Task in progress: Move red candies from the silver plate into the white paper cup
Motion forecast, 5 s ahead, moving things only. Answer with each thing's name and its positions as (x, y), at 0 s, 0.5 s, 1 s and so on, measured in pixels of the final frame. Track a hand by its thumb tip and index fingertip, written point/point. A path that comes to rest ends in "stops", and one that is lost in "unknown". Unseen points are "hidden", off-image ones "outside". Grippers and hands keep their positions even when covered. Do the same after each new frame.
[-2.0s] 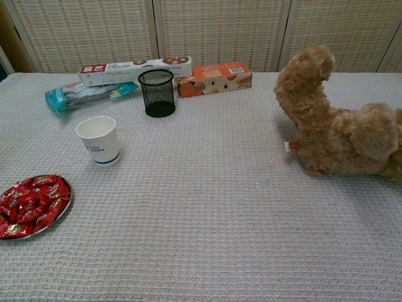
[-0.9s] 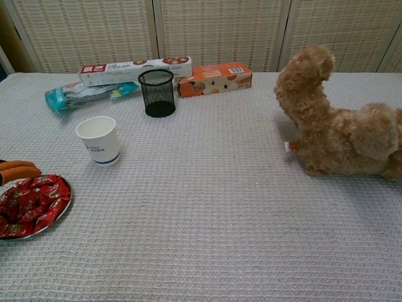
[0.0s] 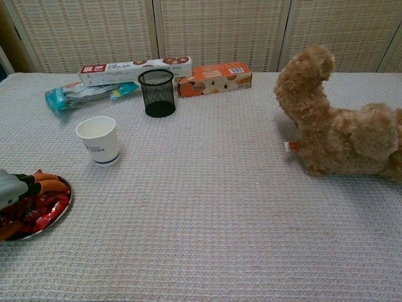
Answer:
red wrapped candy: (45, 200) (41, 205) (49, 204) (53, 190) (64, 164) (93, 131) (119, 115) (113, 121) (111, 124) (112, 121) hidden
red wrapped candy: (33, 215) (19, 213) (17, 213) (21, 196) (34, 164) (66, 129) (97, 111) (92, 118) (89, 121) (90, 116) (91, 114)
red wrapped candy: (44, 220) (39, 217) (40, 216) (37, 212) stops
left robot hand: (23, 223)/(66, 189) (27, 223)/(51, 198) (30, 219)/(40, 203) (41, 199)/(44, 190) (55, 168)/(55, 162) (85, 134)/(84, 128) (112, 117)/(112, 112) (106, 123)/(105, 119) (104, 125)/(104, 120) (104, 118)/(112, 113) (105, 116)/(123, 106)

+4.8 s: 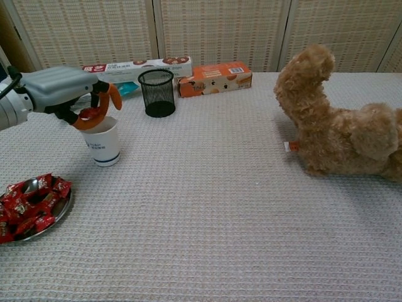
red wrapped candy: (90, 114) (92, 114) (135, 144) (149, 159) (148, 161) (148, 161) (148, 161) (148, 161) (148, 161) (142, 163) (142, 157)
left robot hand: (104, 114)/(119, 109) (107, 118)/(128, 101) (109, 121)/(134, 85) (116, 130)/(147, 80) (127, 166)/(167, 114) (136, 191)/(174, 149) (145, 181)/(169, 156) (144, 169)/(165, 149) (145, 170)/(164, 152) (144, 172)/(153, 164) (147, 163)/(150, 160)

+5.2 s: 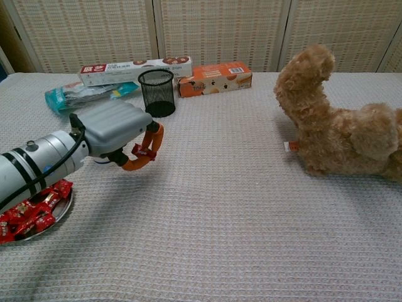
red wrapped candy: (144, 153) (112, 108) hidden hidden hidden hidden hidden hidden hidden hidden hidden
red wrapped candy: (36, 211) (36, 211) (36, 211) (36, 211) (36, 211) (36, 211) (37, 211) (35, 212) (29, 211) (20, 217) (17, 220)
red wrapped candy: (3, 232) (3, 232) (3, 232) (3, 232) (3, 232) (5, 232) (4, 227) (3, 224) stops
left robot hand: (150, 158)/(153, 154) (119, 111)/(121, 106) (105, 126)/(123, 106) (30, 181)/(68, 132) (0, 223)/(36, 167) (0, 236)/(38, 180) (5, 234)/(51, 179) (11, 233)/(58, 186) (13, 231)/(51, 201) (11, 230)/(39, 210) (13, 229)/(23, 218)

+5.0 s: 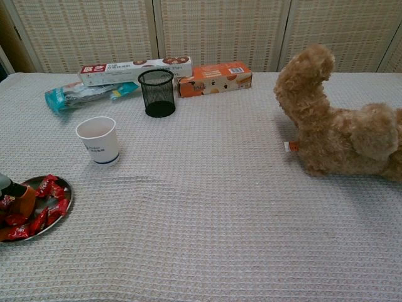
red wrapped candy: (13, 210) (13, 210) (32, 195) (76, 133) (106, 109) (90, 116) hidden hidden hidden hidden hidden
red wrapped candy: (17, 220) (18, 220) (37, 206) (82, 142) (112, 116) (99, 129) (104, 137) stops
left robot hand: (13, 229)/(23, 218) (14, 228)/(23, 216) (28, 206)/(36, 193) (75, 143)/(80, 131) (106, 118)/(107, 108) (90, 122)/(100, 108) (81, 121)/(106, 93) (67, 125)/(97, 84) outside outside (0, 236)/(2, 184)

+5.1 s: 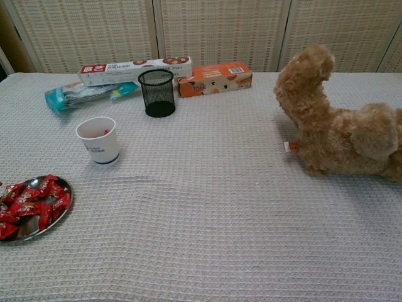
red wrapped candy: (6, 216) (8, 219) (10, 222) (5, 221) (10, 206) (39, 158) (138, 197) (141, 196) stops
red wrapped candy: (6, 230) hidden hidden hidden hidden (11, 162) (85, 120) (96, 120) (105, 129) (101, 131) (101, 131)
red wrapped candy: hidden hidden hidden hidden hidden (3, 165) (72, 120) (85, 118) (91, 128) (89, 136) (89, 136)
left robot hand: (0, 236)/(2, 184) outside outside outside outside (26, 165)/(30, 157) (85, 125)/(87, 118) (97, 124)/(98, 118) (102, 128)/(112, 110) (101, 158)/(124, 127) (104, 220)/(136, 184)

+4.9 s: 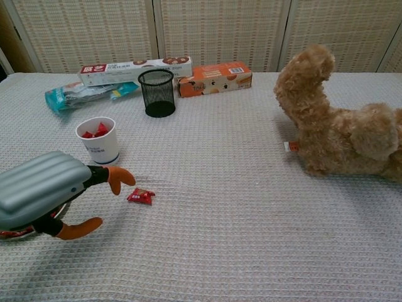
red wrapped candy: (141, 196) (141, 196) (141, 197) (130, 193) (124, 139) (112, 112) (98, 123) (95, 125) stops
left robot hand: (102, 221)/(134, 184) (119, 211)/(147, 178) (133, 209)/(151, 187) (131, 199)/(138, 189) (125, 144)/(129, 136) (115, 117)/(118, 108) (101, 126)/(110, 111) (82, 145)/(106, 106) (31, 204)/(69, 150) (45, 218)/(82, 170) (43, 218)/(74, 182)

